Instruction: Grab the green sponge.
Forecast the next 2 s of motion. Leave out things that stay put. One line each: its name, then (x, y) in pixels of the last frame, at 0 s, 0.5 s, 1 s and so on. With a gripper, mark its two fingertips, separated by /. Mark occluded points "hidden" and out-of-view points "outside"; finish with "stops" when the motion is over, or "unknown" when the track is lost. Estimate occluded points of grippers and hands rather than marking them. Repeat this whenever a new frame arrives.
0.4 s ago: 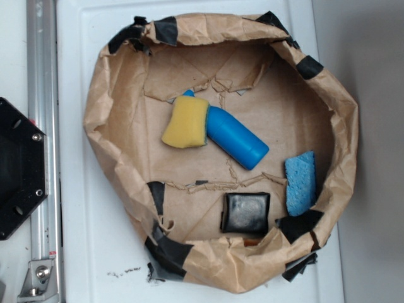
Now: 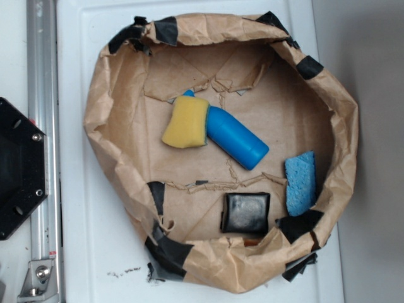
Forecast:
yellow and green sponge: (186, 122) (186, 122) (186, 122) (181, 131) hidden
blue plastic bottle: (230, 131) (230, 131) (230, 131) (241, 131) (242, 134)
robot's right gripper: outside (126, 73)/(169, 143) (181, 106)/(218, 153) (176, 126)/(198, 160) (188, 122)/(197, 157)

